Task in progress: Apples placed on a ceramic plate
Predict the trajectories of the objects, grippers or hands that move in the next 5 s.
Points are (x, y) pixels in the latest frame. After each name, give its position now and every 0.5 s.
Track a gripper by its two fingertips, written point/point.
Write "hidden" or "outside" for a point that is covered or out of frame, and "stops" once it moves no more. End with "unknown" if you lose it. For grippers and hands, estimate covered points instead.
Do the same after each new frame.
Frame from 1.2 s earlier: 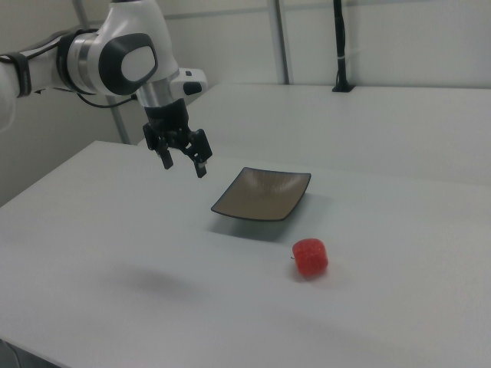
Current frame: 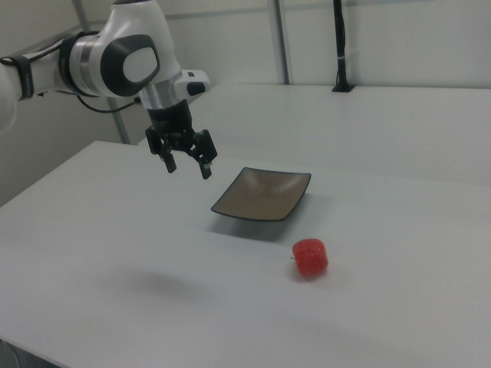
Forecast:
red apple: (310, 258) (310, 258) (310, 258) (310, 257) (313, 257) (316, 256) (315, 257) (316, 254) (305, 240) (288, 221) (271, 202)
gripper: (207, 177)/(175, 171) (260, 180)/(222, 180) (310, 200)/(268, 202) (332, 223)/(290, 227) (333, 238)/(292, 244) (333, 243)/(295, 252) (332, 244)/(294, 254) (329, 249)/(302, 257) (322, 217)/(296, 225) (297, 181)/(272, 187) (279, 184)/(254, 190)

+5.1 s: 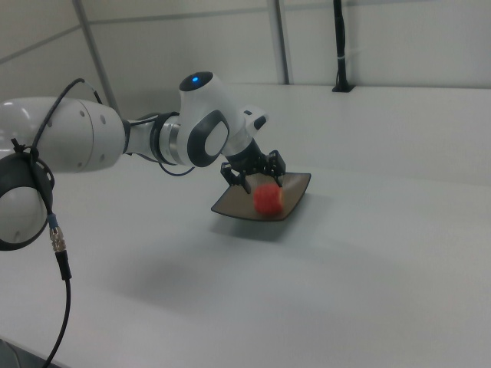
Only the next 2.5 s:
red apple: (269, 199) (267, 194) (265, 188) (264, 189) (263, 194) (263, 199)
gripper: (279, 185)/(252, 191) (282, 180)/(250, 188) (264, 184)/(230, 187) (241, 170)/(208, 165) (199, 170)/(168, 164) (199, 177)/(167, 171)

